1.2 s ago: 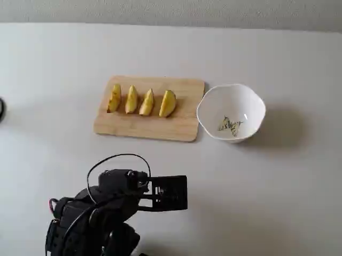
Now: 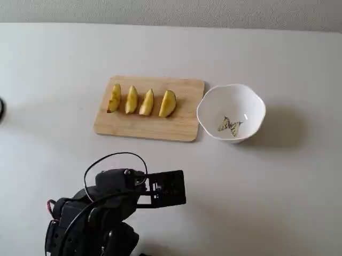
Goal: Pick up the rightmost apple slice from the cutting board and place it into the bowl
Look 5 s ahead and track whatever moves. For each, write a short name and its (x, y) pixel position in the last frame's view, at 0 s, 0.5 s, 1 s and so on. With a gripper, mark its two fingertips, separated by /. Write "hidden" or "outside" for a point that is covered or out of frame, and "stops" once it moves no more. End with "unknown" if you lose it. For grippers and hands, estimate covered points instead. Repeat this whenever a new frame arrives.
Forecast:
apple slice with red skin: (168, 103) (168, 103) (168, 103) (168, 103) (168, 103) (171, 105) (175, 106) (175, 106) (175, 107) hidden (175, 109)
black robot gripper: (129, 209)/(126, 208) (132, 205)/(127, 204) (138, 166)/(129, 164) (170, 121)/(159, 115) (183, 119)/(164, 108) (188, 117)/(167, 105) (189, 115)/(169, 105) (185, 117)/(171, 103) (180, 121)/(173, 100) (179, 123)/(174, 99) (173, 125)/(171, 102)

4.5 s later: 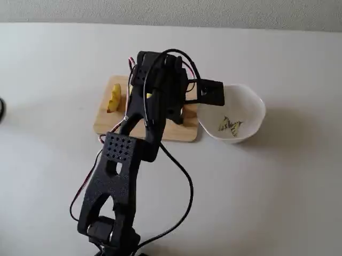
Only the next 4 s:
apple slice with red skin: hidden (175, 109) (176, 112) (178, 112) (176, 91) (218, 97) (219, 116) (229, 125) (234, 126)
black robot gripper: (179, 123)/(174, 99) (173, 125)/(171, 102) (171, 125)/(170, 107) (172, 120)/(170, 107) (170, 99)/(168, 87) (210, 105)/(209, 92) (229, 108)/(227, 92) (131, 93)/(129, 83) (118, 186)/(115, 182)

